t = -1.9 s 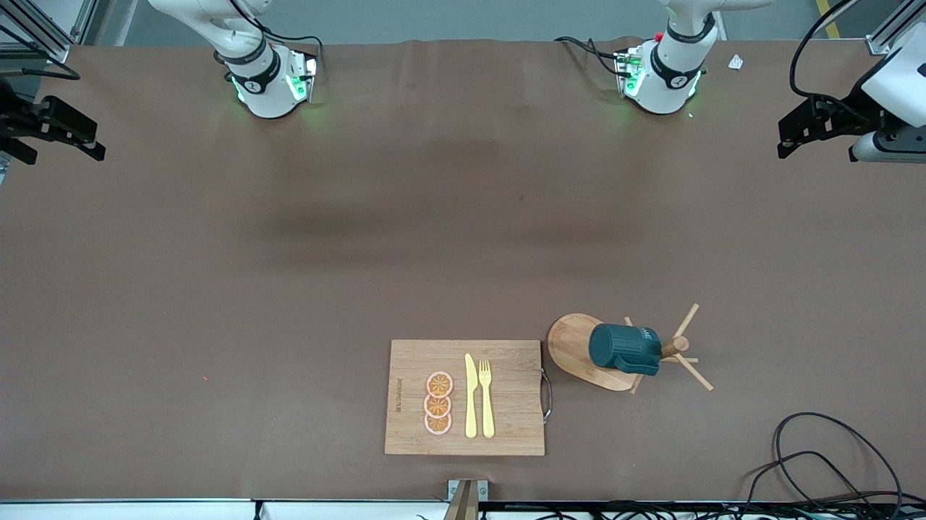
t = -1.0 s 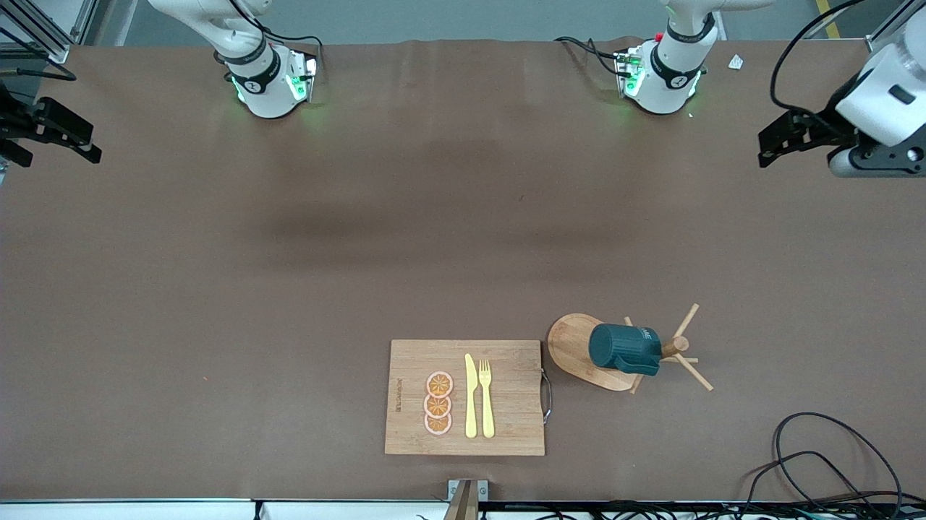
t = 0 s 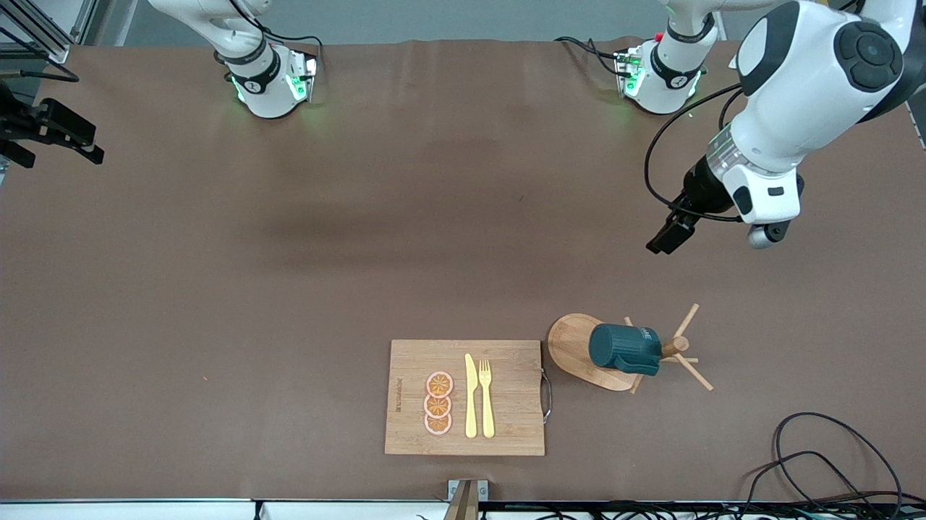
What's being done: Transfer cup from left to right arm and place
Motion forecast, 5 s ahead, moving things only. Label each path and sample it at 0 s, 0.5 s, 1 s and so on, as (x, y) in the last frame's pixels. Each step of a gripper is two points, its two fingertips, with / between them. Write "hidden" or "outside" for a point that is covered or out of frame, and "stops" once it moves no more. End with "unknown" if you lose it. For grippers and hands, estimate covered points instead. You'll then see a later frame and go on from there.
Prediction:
dark teal cup: (625, 348) (625, 348) (625, 348) (625, 348) (625, 348) (625, 348) (625, 348) (624, 349) (616, 351) (547, 316) (478, 290)
robot's left gripper: (651, 249)/(671, 212) (648, 277)/(653, 239) (650, 299)/(641, 259) (652, 328)/(630, 287) (641, 345)/(619, 305) (637, 357)/(614, 318) (631, 365)/(609, 326) (627, 370)/(608, 332) (619, 372)/(602, 337) (549, 338)/(541, 305) (455, 295)/(472, 273)

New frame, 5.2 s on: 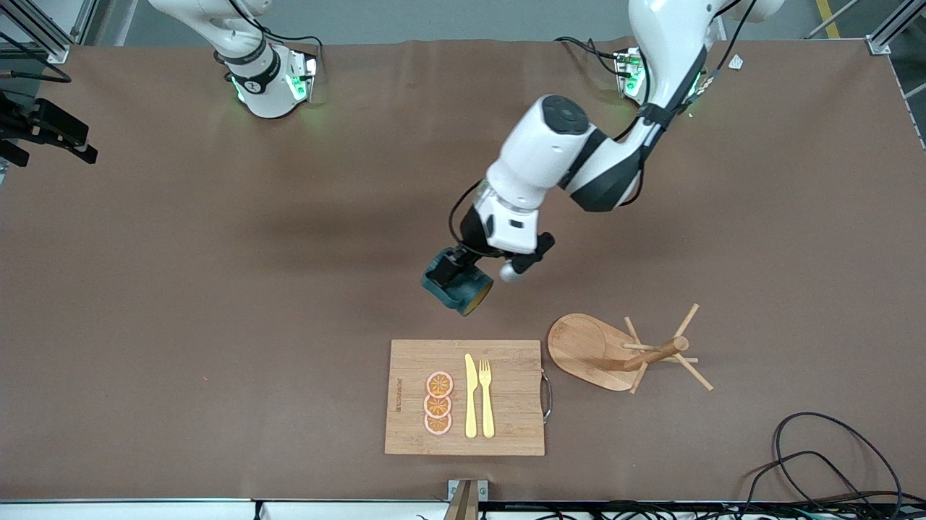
dark teal cup: (457, 285) (429, 284) (424, 264) (425, 258) (418, 251) stops
robot's left gripper: (435, 289)/(460, 270) (407, 285)/(440, 273) (407, 266)/(442, 258) (413, 267)/(447, 260) (405, 262)/(438, 257) (407, 262)/(439, 258) (401, 248)/(437, 245) (390, 219)/(426, 212) (380, 184)/(420, 171) (445, 205)/(491, 182) (534, 235)/(582, 210)
robot's right gripper: (29, 161)/(93, 158) (28, 159)/(91, 157) (27, 159)/(91, 157) (28, 158)/(91, 156) (29, 158)/(92, 156) (29, 159)/(92, 157) (34, 159)/(96, 157) (56, 163)/(116, 159) (142, 198)/(198, 195) (174, 219)/(224, 219) (280, 228)/(324, 233)

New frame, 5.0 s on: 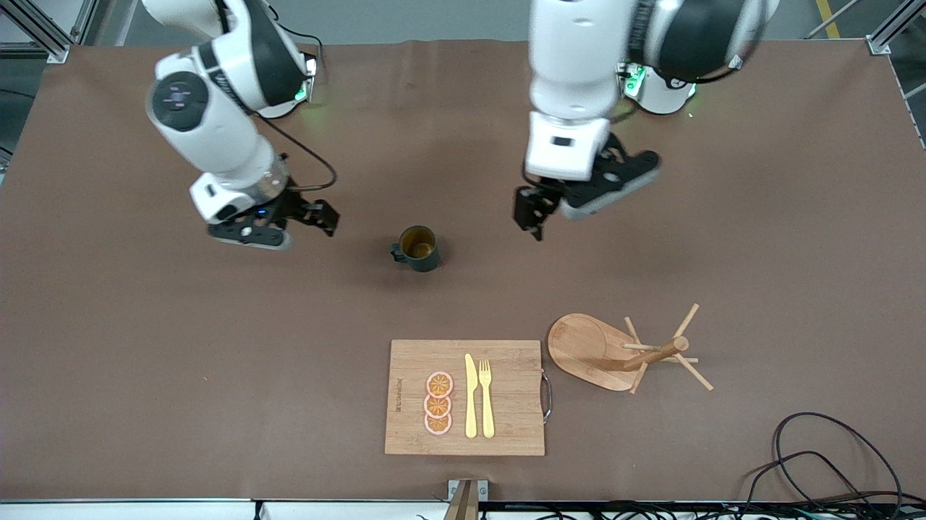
dark teal cup: (418, 248) (418, 248) (418, 248) (418, 248) (418, 248) (418, 248) (419, 249) (420, 252) (410, 257) (362, 244) (275, 211)
robot's left gripper: (537, 236)/(586, 211) (658, 228)/(714, 209) (750, 215)/(814, 208) (776, 189)/(840, 188) (775, 173)/(839, 174) stops
robot's right gripper: (283, 227)/(327, 233) (355, 233)/(397, 237) (385, 237)/(425, 243) (404, 232)/(443, 238) (418, 241)/(457, 246) (422, 245)/(460, 249) (428, 253)/(457, 256) (436, 257)/(442, 258) (435, 258)/(438, 258) (369, 267)/(371, 268) (282, 217)/(284, 218)

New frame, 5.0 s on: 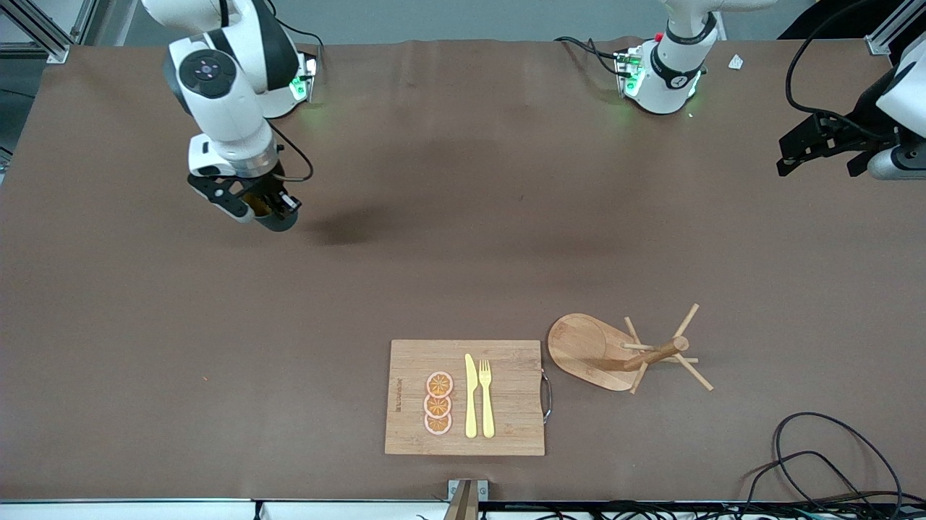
dark teal cup: (272, 209) (243, 215) (231, 222) stops
robot's right gripper: (281, 216)/(283, 217) (249, 222)/(250, 224) (223, 234)/(224, 236) (223, 238)/(224, 239) (222, 232)/(228, 244) (209, 206)/(226, 236) (160, 187)/(192, 214) (55, 185)/(110, 195) (62, 186)/(121, 186) (49, 183)/(111, 179) (44, 183)/(106, 178)

